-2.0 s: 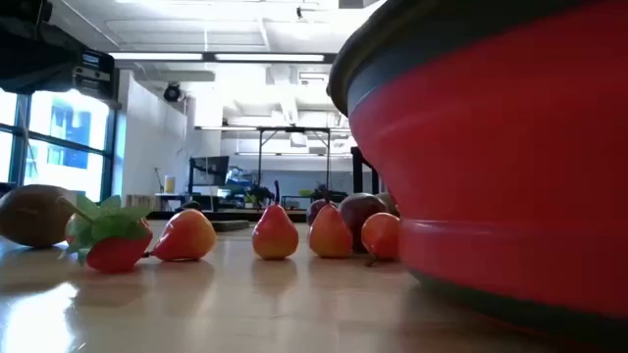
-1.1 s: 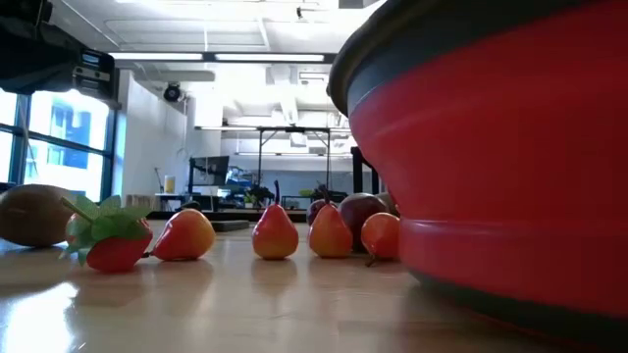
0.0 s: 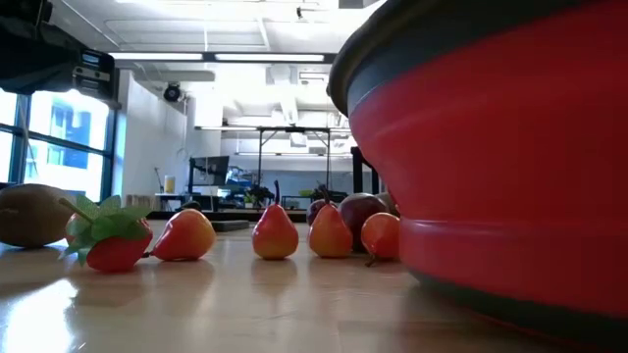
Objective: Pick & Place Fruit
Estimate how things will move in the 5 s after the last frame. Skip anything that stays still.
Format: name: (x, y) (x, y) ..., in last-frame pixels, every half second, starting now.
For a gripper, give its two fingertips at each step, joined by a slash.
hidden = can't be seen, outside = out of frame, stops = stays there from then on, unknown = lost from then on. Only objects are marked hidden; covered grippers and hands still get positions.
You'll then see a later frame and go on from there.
robot's right gripper: (498, 89)/(498, 89) (498, 89)/(498, 89) (498, 89)/(498, 89) (498, 89)/(498, 89) (498, 89)/(498, 89) (498, 89)/(498, 89) (497, 76)/(497, 76) (497, 73)/(497, 73) stops

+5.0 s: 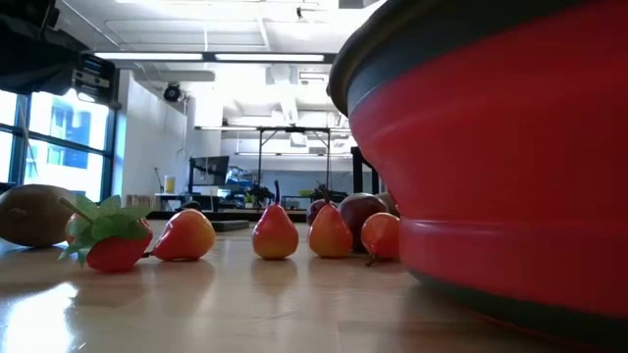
robot's left gripper: (75, 63)/(75, 63) (75, 63)/(75, 63) (139, 35)/(139, 35) (146, 40)/(146, 40) (150, 28)/(150, 28) (154, 36)/(154, 36) (156, 40)/(156, 40) (156, 45)/(156, 45) stops
robot's right gripper: (497, 71)/(497, 71) (497, 71)/(497, 71) (489, 73)/(489, 74) (489, 64)/(489, 64) (485, 55)/(484, 55) (460, 45)/(460, 45) (435, 32)/(435, 32) (433, 24)/(433, 25) (444, 14)/(443, 14) (474, 8)/(474, 8) (492, 26)/(492, 27)

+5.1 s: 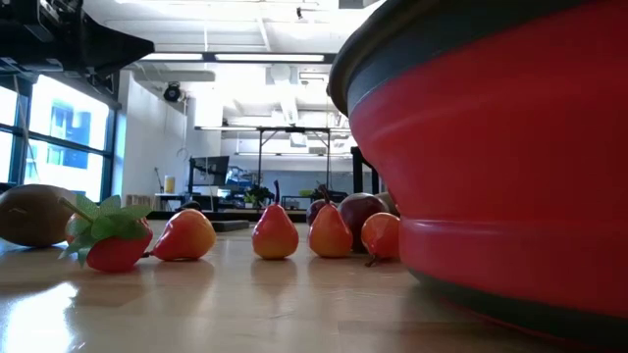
robot's right gripper: (503, 28)/(503, 28) (532, 46)/(535, 59) (530, 60)/(539, 98) (547, 87)/(552, 121) (546, 87)/(551, 122) (551, 105)/(554, 146) (615, 92)/(595, 155) outside/(606, 178) (613, 141)/(594, 191) (612, 179)/(593, 225) (608, 191)/(597, 218)

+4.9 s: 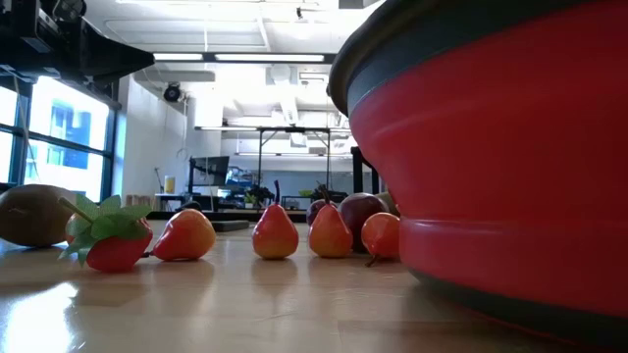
red collapsible bowl: (515, 157) (516, 154) (532, 130) (542, 112) (545, 84) (537, 31) (506, 16) (467, 15) (428, 16) (414, 32) (436, 65)
robot's right gripper: (610, 189)/(596, 220) (606, 196)/(599, 213) (603, 204)/(602, 206) (603, 204)/(603, 204) (611, 183)/(611, 184) (557, 73)/(557, 73) (512, 62)/(512, 63) (462, 8)/(462, 9) (436, 21)/(436, 21) (445, 55)/(445, 55) (473, 80)/(473, 80)

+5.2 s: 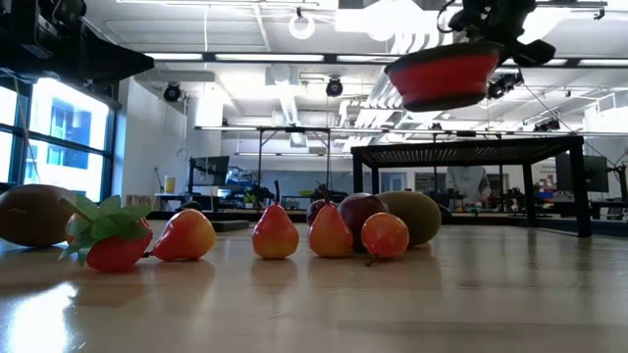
red collapsible bowl: (444, 76) (417, 107) (410, 121) (413, 120) (415, 122) stops
robot's right gripper: (476, 84)/(476, 84) (443, 123)/(443, 123) (441, 131)/(441, 131) (442, 131)/(442, 131) (447, 143)/(448, 143) (438, 136)/(441, 138) (437, 120)/(450, 128) (445, 85)/(457, 95) (485, 49)/(487, 51) (490, 65)/(490, 65) (468, 35)/(468, 35)

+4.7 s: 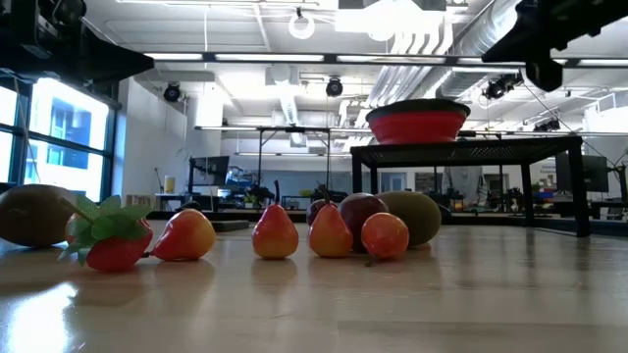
robot's right gripper: (481, 59)/(481, 59) (463, 38)/(463, 38) (452, 44)/(452, 44) (443, 52)/(443, 53) (442, 49)/(442, 49) (442, 49)/(442, 50) (442, 50)/(442, 50) (442, 50)/(442, 50) (442, 49)/(442, 49) (433, 41)/(433, 41) outside

